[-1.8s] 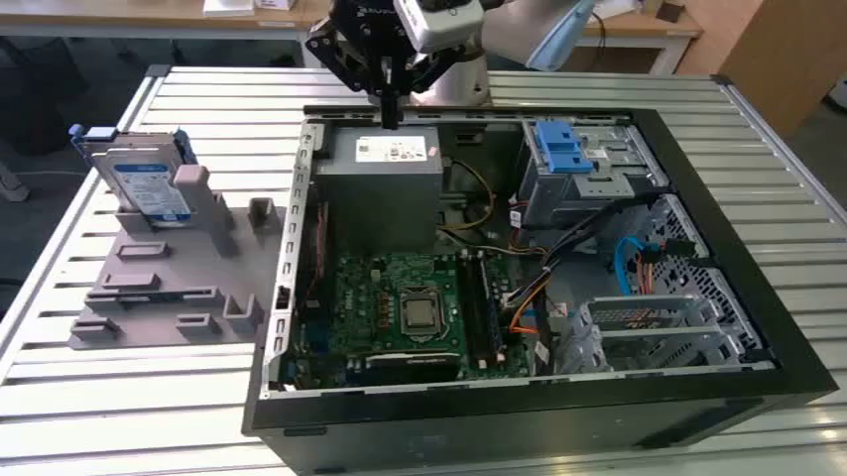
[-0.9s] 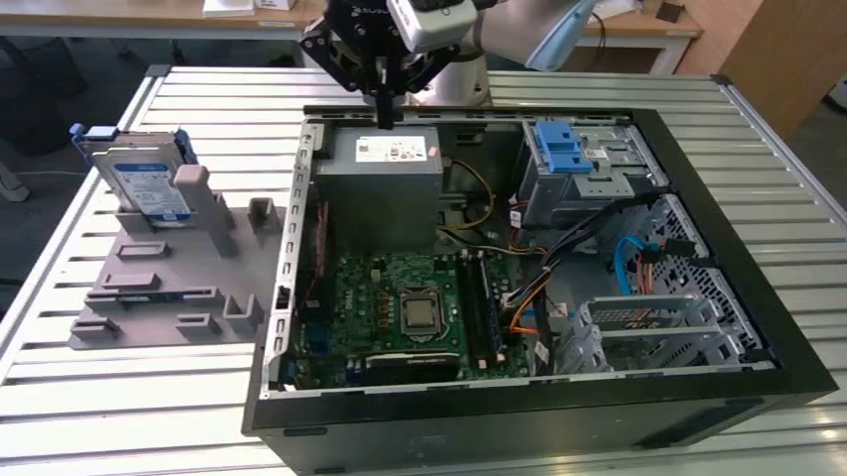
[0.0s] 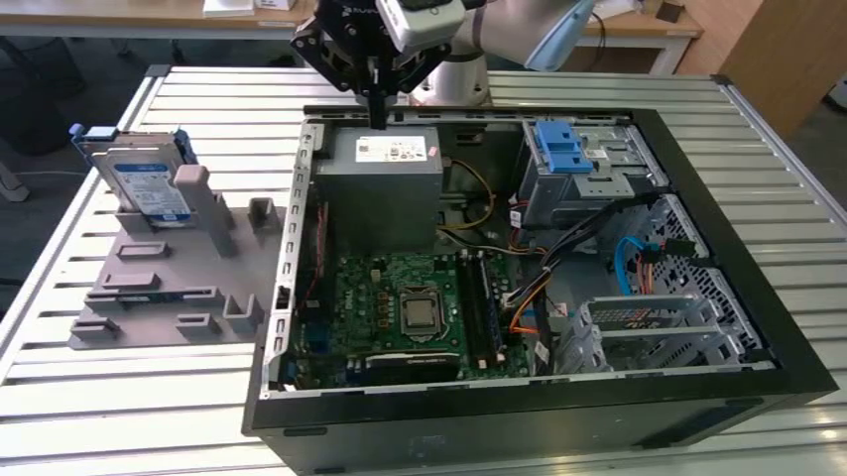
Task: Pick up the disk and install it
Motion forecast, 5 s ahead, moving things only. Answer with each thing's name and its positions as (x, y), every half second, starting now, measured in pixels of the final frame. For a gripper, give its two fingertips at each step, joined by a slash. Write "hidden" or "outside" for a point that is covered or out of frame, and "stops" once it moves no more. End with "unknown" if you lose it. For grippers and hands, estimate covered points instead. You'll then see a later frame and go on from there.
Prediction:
gripper: (383, 127)/(382, 127) (379, 127)/(379, 127) (375, 127)/(375, 127) (371, 127)/(371, 127) (368, 127)/(368, 127) (366, 127)/(365, 127) (363, 127)/(363, 127) (360, 127)/(360, 127) (357, 127)/(357, 127) stops

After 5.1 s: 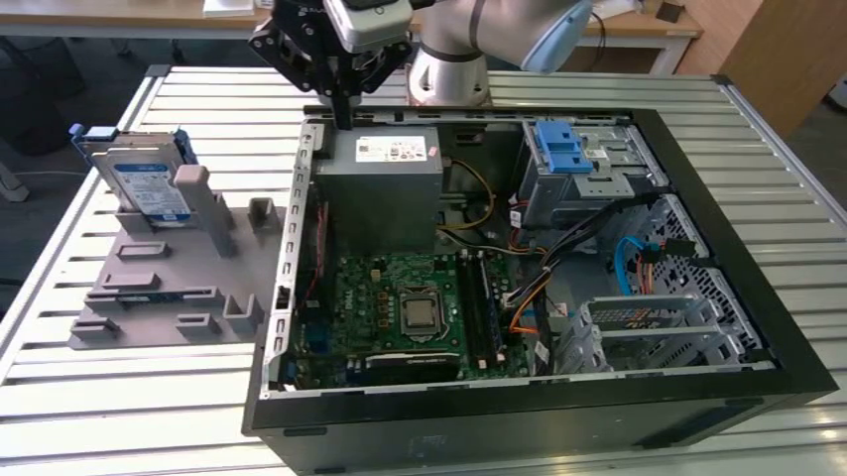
gripper: (350, 127)/(349, 127) (346, 127)/(346, 127) (343, 127)/(342, 127) (339, 127)/(338, 127) (336, 127)/(335, 127) (332, 128)/(332, 128) (329, 128)/(328, 128) (325, 128)/(325, 128) (322, 128)/(321, 128) (318, 128)/(317, 128) (313, 128)/(313, 128)

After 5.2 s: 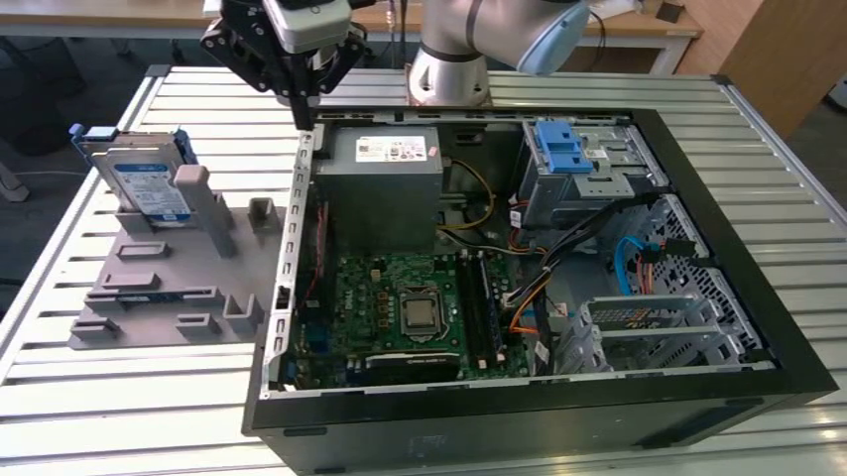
gripper: (312, 128)/(311, 128) (307, 128)/(307, 128) (303, 128)/(302, 128) (298, 128)/(298, 128) (293, 128)/(293, 128) (288, 128)/(288, 128) (282, 128)/(282, 128) (277, 128)/(276, 128) (272, 128)/(271, 128) (267, 128)/(266, 128) (261, 128)/(261, 128)

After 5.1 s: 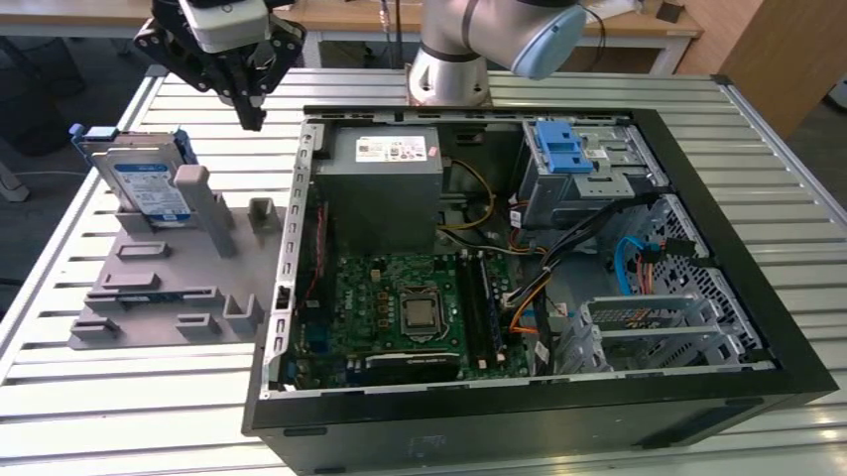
gripper: (260, 128)/(260, 128) (255, 128)/(255, 128) (251, 128)/(250, 128) (245, 128)/(244, 128) (240, 128)/(240, 128) (236, 128)/(235, 128) (232, 128)/(231, 128) (228, 128)/(227, 128) (223, 128)/(222, 128) (218, 128)/(218, 128) (214, 128)/(213, 128)

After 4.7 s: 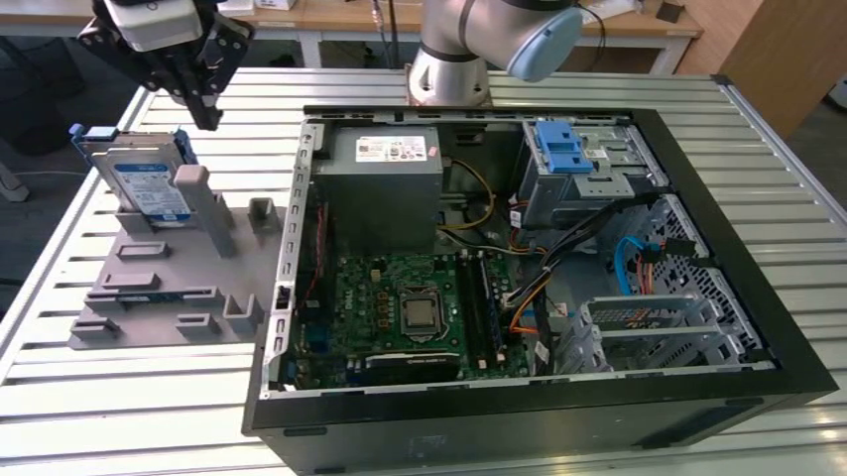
gripper: (217, 128)/(216, 128) (212, 128)/(212, 128) (208, 128)/(207, 128) (204, 128)/(203, 128) (199, 128)/(198, 128) (194, 128)/(193, 128) (189, 128)/(188, 128) (185, 128)/(184, 128) (180, 127)/(179, 127) (174, 127)/(173, 127) (167, 125)/(166, 125)

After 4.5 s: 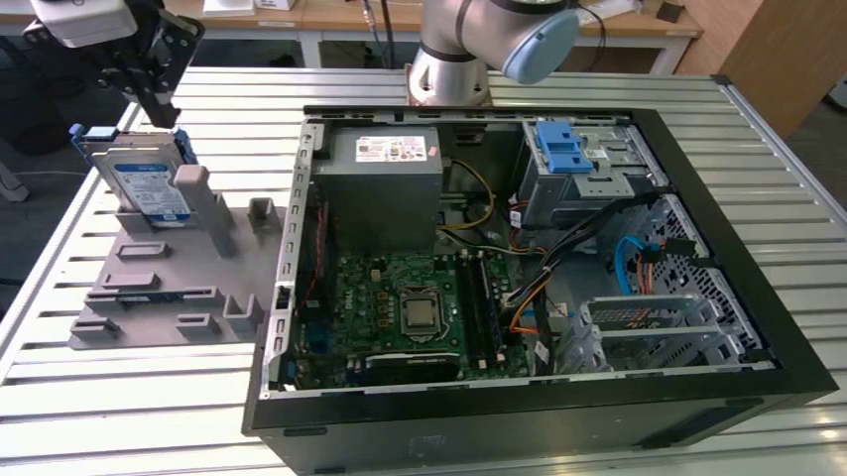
gripper: (174, 127)/(173, 127) (167, 125)/(166, 125) (156, 124)/(155, 124) (144, 124)/(143, 124) (133, 122)/(132, 122) (127, 117)/(127, 117) (121, 115)/(121, 115) (114, 114)/(113, 114) (107, 113)/(106, 113) (99, 110)/(98, 110) (91, 108)/(91, 108)

